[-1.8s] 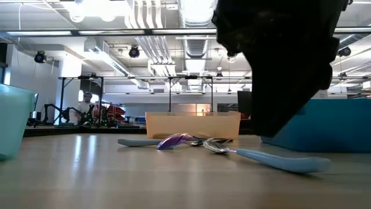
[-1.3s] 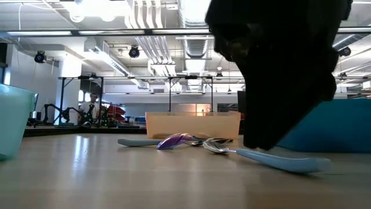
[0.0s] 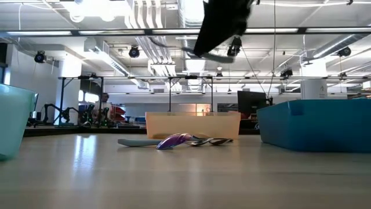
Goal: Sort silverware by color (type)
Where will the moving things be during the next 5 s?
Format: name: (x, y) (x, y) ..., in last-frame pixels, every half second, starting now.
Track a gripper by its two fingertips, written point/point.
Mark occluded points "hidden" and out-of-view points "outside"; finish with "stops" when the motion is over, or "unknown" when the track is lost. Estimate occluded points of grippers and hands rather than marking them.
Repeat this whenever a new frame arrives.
light blue handled spoon: (194, 53) (200, 99) hidden hidden hidden hidden hidden hidden hidden hidden hidden
iridescent purple spoon with green handle: (183, 139) (183, 139) (183, 139) (183, 139) (183, 139) (183, 139) (183, 139) (180, 139) (173, 139) (159, 130) (136, 110)
grey-blue handled spoon: (162, 142) (162, 142) (162, 142) (162, 142) (162, 142) (162, 142) (162, 142) (162, 142) (161, 142) (158, 142) (154, 142)
robot's left gripper: outside (46, 50)/(44, 43) (73, 52)/(76, 47) (132, 60)/(138, 53) (157, 88)/(164, 83) (168, 95)/(176, 87) (193, 93)/(200, 81) (190, 129)/(198, 128) (181, 140)/(190, 143) (177, 152)/(179, 152) (180, 125)/(181, 125)
robot's right gripper: (199, 49)/(200, 49) (203, 100)/(203, 100) (205, 103)/(207, 101) (215, 51)/(217, 53) (243, 35)/(243, 38) (247, 38)/(246, 40) (250, 41)/(249, 42) (252, 42)/(250, 43) (256, 49)/(254, 50) stops

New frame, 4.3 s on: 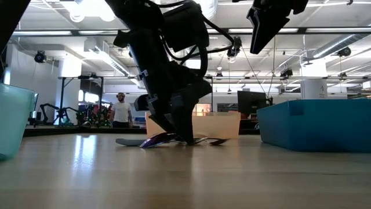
iridescent purple spoon with green handle: (168, 139) (145, 118) (122, 97) (137, 59) (164, 46) (174, 42) (188, 40) (202, 39) (236, 49) (300, 76) hidden
grey-blue handled spoon: (160, 142) (156, 142) (152, 142) stops
robot's left gripper: (175, 151)/(182, 153) (177, 143)/(178, 143) (162, 101)/(162, 101) (161, 53)/(161, 53) (170, 44)/(170, 43) (179, 34)/(179, 33) (180, 25)/(181, 25) (181, 16)/(184, 13) (183, 26)/(190, 17) (172, 79)/(177, 72) (143, 111)/(143, 106)
robot's right gripper: (256, 49)/(254, 50) (256, 49)/(254, 50) (255, 54)/(254, 54) (207, 57)/(209, 59) (185, 29)/(187, 35) (177, 12)/(179, 19) (176, 8)/(177, 9) (179, 12)/(179, 12) (235, 39)/(235, 40) (296, 74)/(296, 74) (309, 83)/(306, 84)

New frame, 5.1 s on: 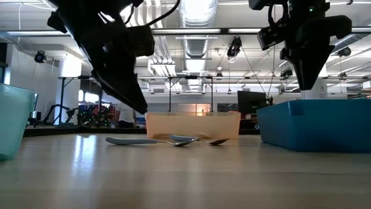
grey-blue handled spoon: (151, 142) (150, 140) (147, 141) (156, 94) (168, 36) (163, 11) (162, 2) (167, 2) (169, 1) (177, 1) (179, 1)
robot's left gripper: (144, 111)/(144, 107) (135, 138)/(134, 138) (131, 151)/(131, 151) (150, 106)/(151, 105) (178, 21)/(179, 20) (162, 11)/(163, 10) outside outside outside outside outside
robot's right gripper: (309, 82)/(306, 84) (309, 82)/(305, 84) (308, 82)/(303, 84) (286, 82)/(283, 83) (188, 15)/(189, 21) outside/(179, 0) outside outside outside outside outside

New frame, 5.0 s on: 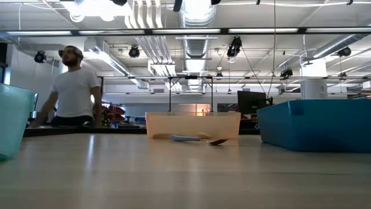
grey-blue handled spoon: (179, 1) (201, 32) (204, 93) hidden hidden hidden hidden hidden hidden hidden hidden
light blue handled spoon: (199, 139) (199, 139) (199, 139) (199, 139) (199, 139) (199, 139) (199, 139) (209, 139) (209, 139) (206, 139) (195, 139)
robot's left gripper: outside outside (150, 2)/outside (152, 3)/outside (194, 48)/(200, 40) (181, 91)/(182, 86) (193, 120)/(190, 120) (198, 135)/(194, 137) (203, 130)/(200, 132) (196, 142)/(195, 144) (182, 153)/(182, 153)
robot's right gripper: outside (198, 35)/(198, 35) (202, 96)/(203, 96) (207, 93)/(212, 91) (229, 58)/(232, 64) (278, 67)/(278, 73) (279, 68)/(279, 73) stops

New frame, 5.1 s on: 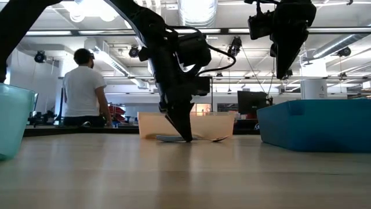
light blue handled spoon: (192, 139) (193, 100) (181, 60) (174, 26) (188, 21) (199, 19) (201, 26) (203, 45) (199, 86) hidden hidden
translucent orange bin: (186, 125) (177, 125) (177, 125) (177, 125) (177, 125) (177, 125) (177, 125) (177, 125) (177, 125) (177, 125) (180, 125)
robot's left gripper: (180, 153)/(180, 154) (190, 102)/(191, 101) (173, 59)/(174, 59) (175, 21)/(175, 20) (190, 16)/(190, 15) (202, 13)/(203, 12) (200, 12)/(204, 7) (197, 15)/(204, 6) (181, 11)/(186, 2) (160, 8)/outside (151, 11)/(154, 1)
robot's right gripper: (281, 69)/(281, 73) (279, 71)/(278, 74) (223, 58)/(223, 62) (196, 12)/(197, 19) (195, 2)/(195, 12) (195, 4)/(195, 10) (195, 8)/(195, 9) (199, 35)/(199, 36) (190, 87)/(190, 87) (192, 108)/(195, 107) (201, 113)/(205, 112)

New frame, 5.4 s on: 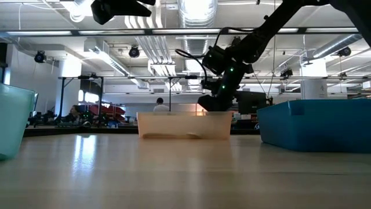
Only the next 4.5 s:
robot's left gripper: (150, 12)/(153, 2) (142, 22)/(145, 12) (95, 26)/(90, 15) (75, 19)/(66, 8) (77, 23)/(70, 14) (78, 23)/(72, 13) (79, 22)/(72, 12) (79, 22)/(72, 12) (79, 21)/(73, 10) (82, 20)/(76, 9)
robot's right gripper: (212, 120)/(215, 118) (212, 107)/(215, 106) (229, 46)/(230, 49) (265, 51)/(265, 55) (271, 80)/(271, 84) (276, 100)/(276, 104) (285, 114)/(285, 117) (285, 111)/(285, 114) (281, 55)/(279, 61) (287, 31)/(285, 36)

